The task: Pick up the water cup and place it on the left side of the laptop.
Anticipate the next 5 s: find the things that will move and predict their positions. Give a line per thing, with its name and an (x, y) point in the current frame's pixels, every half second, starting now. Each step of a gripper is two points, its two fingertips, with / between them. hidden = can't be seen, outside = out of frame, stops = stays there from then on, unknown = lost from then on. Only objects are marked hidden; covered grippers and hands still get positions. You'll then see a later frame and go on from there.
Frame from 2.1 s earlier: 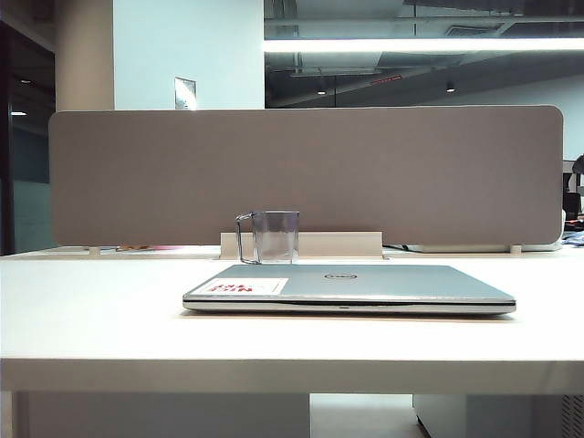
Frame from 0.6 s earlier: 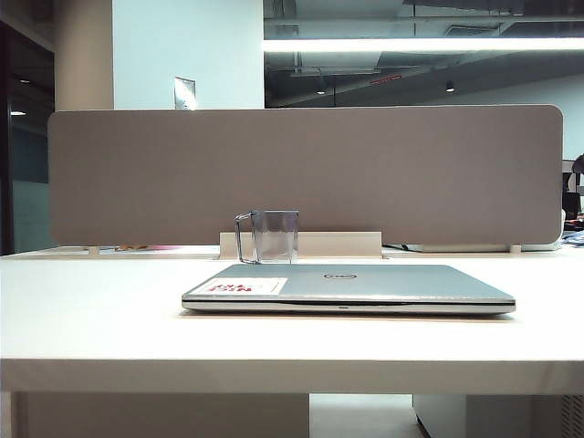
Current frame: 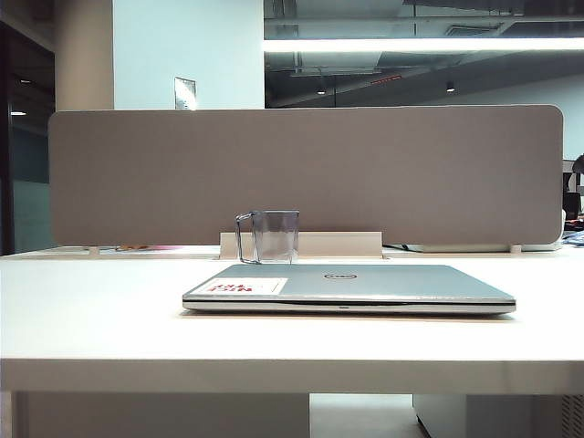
robot's left gripper: outside (133, 132)/(135, 131) (220, 180)/(223, 179) (242, 205)/(245, 204) (242, 222)/(259, 221) (236, 230)/(251, 229) (223, 241)/(239, 238) (232, 239)/(247, 234) (234, 228)/(248, 223) (225, 234)/(240, 231) (224, 227)/(233, 224)

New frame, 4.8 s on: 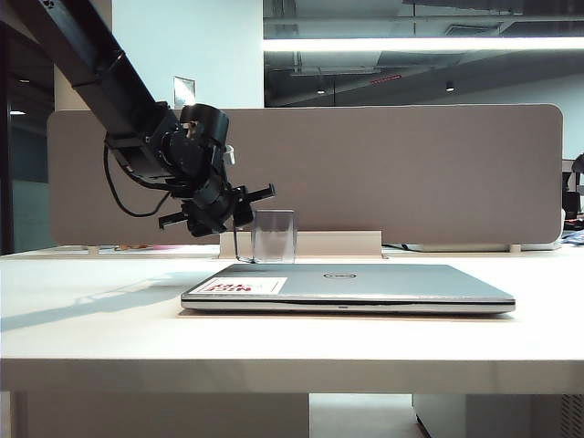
clear glass cup with handle: (268, 237) (260, 237) (261, 237) (261, 237) (261, 237) (255, 237) (250, 237) (249, 231) (245, 215) (228, 186) (209, 154)
robot's left gripper: (225, 229)/(240, 225) (223, 231)/(230, 229) (228, 223)/(230, 223) (222, 231)/(240, 228) (219, 230)/(236, 229) (217, 234)/(233, 233) (213, 233)/(221, 232) (218, 231)/(221, 231) (214, 202)/(216, 202) (199, 149)/(202, 149) (184, 156)/(186, 155)

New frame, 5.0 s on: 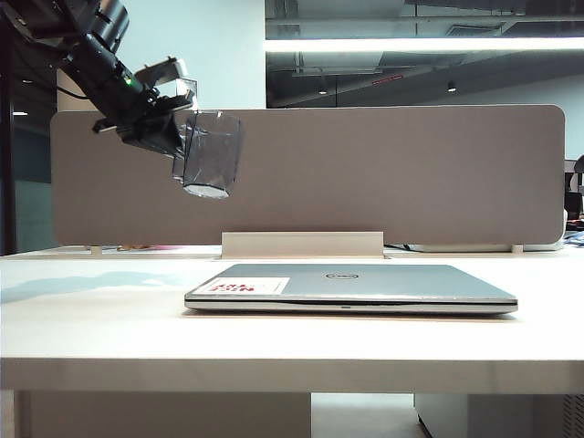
clear glass cup with handle: (209, 154) (182, 179) (163, 213) (164, 244) (171, 250) (165, 251) (158, 248) (160, 251) stops
robot's left gripper: (184, 156)/(186, 155) (169, 168)/(171, 167) (139, 219)/(141, 219) (139, 239)/(141, 239) (138, 245)/(141, 245) (125, 247)/(128, 247) (121, 256)/(130, 256) (118, 267)/(133, 267) (116, 250)/(132, 251) (99, 213)/(115, 213) (60, 148)/(65, 148)

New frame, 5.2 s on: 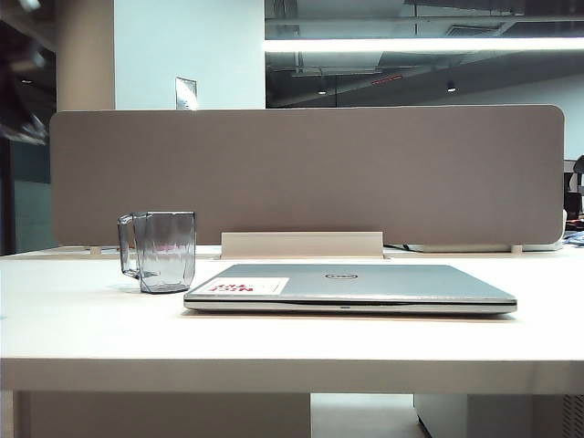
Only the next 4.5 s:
robot's left gripper: (35, 130)/(40, 130) outside outside outside outside outside outside outside stops

